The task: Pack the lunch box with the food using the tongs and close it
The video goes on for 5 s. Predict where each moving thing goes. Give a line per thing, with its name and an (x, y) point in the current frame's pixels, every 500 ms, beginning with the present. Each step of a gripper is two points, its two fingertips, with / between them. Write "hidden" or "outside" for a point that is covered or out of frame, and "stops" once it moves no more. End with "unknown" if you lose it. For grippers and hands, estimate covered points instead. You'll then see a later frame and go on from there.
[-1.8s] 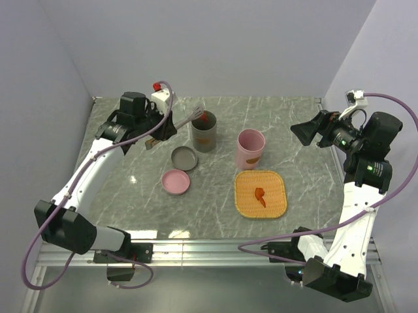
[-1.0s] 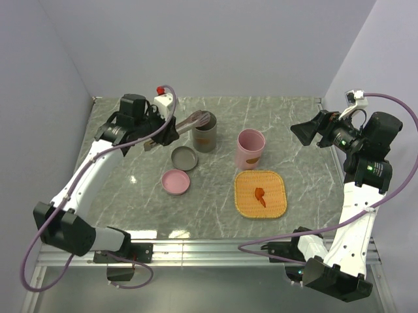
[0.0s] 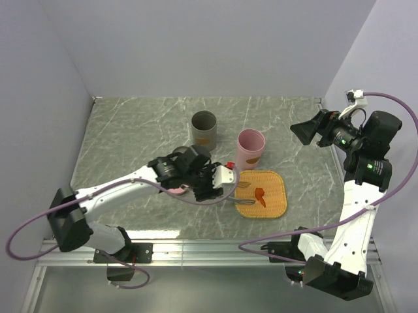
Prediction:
metal tongs: (230, 193) (235, 197) (240, 199) (240, 201) (241, 201) (241, 198) (233, 178) (225, 158) (209, 135) (195, 128) (186, 124)
orange chicken wing: (260, 196) (260, 196) (260, 196) (261, 196) (262, 199) (263, 198) (255, 176) (248, 154) (234, 127) (218, 119) (208, 117)
robot's left gripper: (215, 183)/(216, 198) (227, 187)/(233, 199) (233, 192)/(240, 204) (234, 196)/(241, 207) (235, 198)/(241, 206) (237, 196)/(241, 202) (238, 190)/(241, 197) (229, 171)/(234, 177) (204, 138)/(210, 142) (182, 123)/(189, 125) (181, 127)/(189, 130)

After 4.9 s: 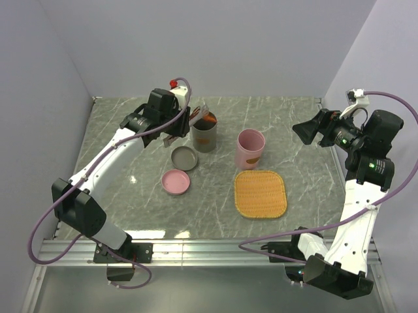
metal tongs: (187, 125) (184, 123) (165, 117) (174, 142) (209, 170) (243, 181) (254, 187) (255, 189) stops
robot's left gripper: (182, 127)/(189, 130) (179, 127)/(190, 130) (154, 116)/(167, 119) (155, 131)/(164, 139) (206, 175)/(206, 189) (241, 180)/(242, 192) (248, 177)/(250, 189) (250, 180)/(251, 194) (251, 184)/(252, 199) (249, 184)/(250, 203) (255, 180)/(256, 202)

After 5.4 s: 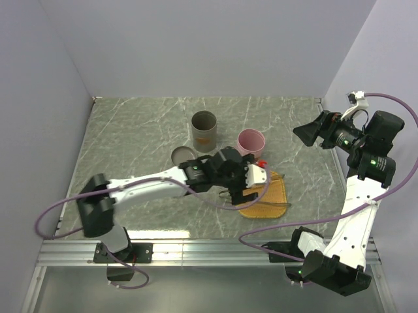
grey round lid: (184, 158) (184, 158) (184, 158) (184, 158) (184, 158) (184, 158) (183, 157) (178, 145) (169, 123) (173, 112) (176, 106)
robot's left gripper: (250, 173)/(253, 198) (191, 149)/(204, 166) (148, 144)/(163, 151) (138, 128)/(152, 131) (139, 132)/(152, 133) (140, 137)/(152, 139) (135, 137)/(145, 137) (132, 139)/(143, 138) (124, 125)/(133, 124) (129, 117)/(134, 118) (158, 107)/(161, 107)
robot's right gripper: (295, 129)/(313, 128) (288, 129)/(306, 126) (256, 141)/(274, 128) (205, 164)/(210, 143) (196, 174)/(194, 159) (193, 175)/(190, 165) (191, 171)/(190, 165) (185, 166)/(185, 166) (169, 142)/(169, 142) (179, 109)/(179, 109) (175, 110)/(175, 110)

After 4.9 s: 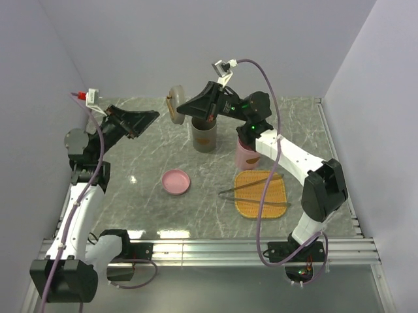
grey round lid: (176, 105) (174, 108) (172, 109) (176, 105) (182, 98) (194, 100) (207, 118) (206, 119) (205, 120) (204, 121) (195, 120)
grey cylindrical container: (204, 132) (204, 132) (204, 132) (204, 132) (204, 132) (204, 132) (204, 132) (204, 132) (204, 132) (204, 132) (195, 132)
robot's left gripper: (154, 112)/(157, 112) (158, 104)/(162, 102) (165, 106)/(167, 105) (169, 103)/(169, 103) (175, 92)/(175, 92) (190, 93)/(190, 93) (207, 115)/(207, 115) (204, 115)/(204, 115) (205, 115)/(205, 115) (207, 118)/(207, 118) (197, 116)/(197, 116)
robot's right gripper: (176, 109)/(176, 109) (174, 109)/(174, 109) (171, 110)/(171, 110) (172, 110)/(172, 110) (212, 93)/(217, 95) (249, 109)/(265, 105) (262, 115)/(281, 110) stops

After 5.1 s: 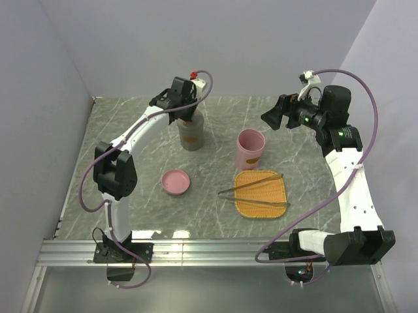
grey round lid: (190, 119) (166, 119) (169, 123) (173, 126) (180, 132) stops
grey cylindrical container: (191, 131) (170, 132) (173, 136) (177, 139) (181, 143) stops
robot's left gripper: (190, 116)/(190, 116) (162, 117)/(162, 117) (143, 127)/(143, 127) (172, 124)/(172, 124) (181, 129)/(181, 129) (177, 119)/(187, 126) (150, 110)/(165, 118) (153, 158)/(160, 171) (172, 181)/(170, 196) (176, 186)/(173, 196) (176, 194)/(176, 195)
robot's right gripper: (262, 116)/(280, 111) (262, 116)/(280, 111) (261, 117)/(279, 112) (261, 118)/(279, 113) (261, 119)/(279, 113) (264, 120)/(282, 114) (238, 142)/(252, 128) (211, 158)/(222, 142) (225, 143)/(240, 131) (242, 128)/(259, 120) (245, 126)/(263, 119)

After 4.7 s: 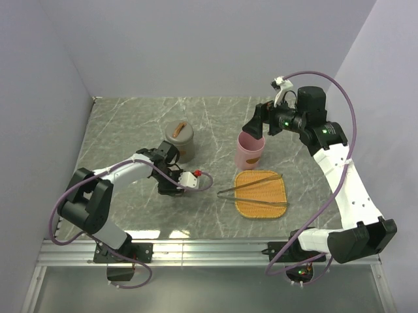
pink round lid: (176, 182) (183, 172) (200, 134) (205, 107) (203, 98) (204, 97) (204, 97) (204, 97) (204, 96) (224, 98) (244, 101)
robot's left gripper: (175, 189)/(174, 196) (183, 186)/(183, 186) (209, 154)/(209, 154) (206, 111)/(206, 111) (204, 98)/(204, 98) (205, 94)/(205, 94) (206, 94)/(206, 94) (206, 94)/(206, 94) (206, 93)/(206, 93) (196, 96)/(198, 95) (175, 94)/(192, 100)
robot's right gripper: (243, 128)/(260, 120) (247, 125)/(264, 118) (256, 107)/(269, 105) (254, 95)/(258, 96) (223, 100)/(223, 103) (216, 98)/(215, 101) (212, 96)/(212, 100) (209, 97)/(210, 100) (210, 98)/(210, 98) (227, 100)/(227, 100) (251, 100)/(251, 100)

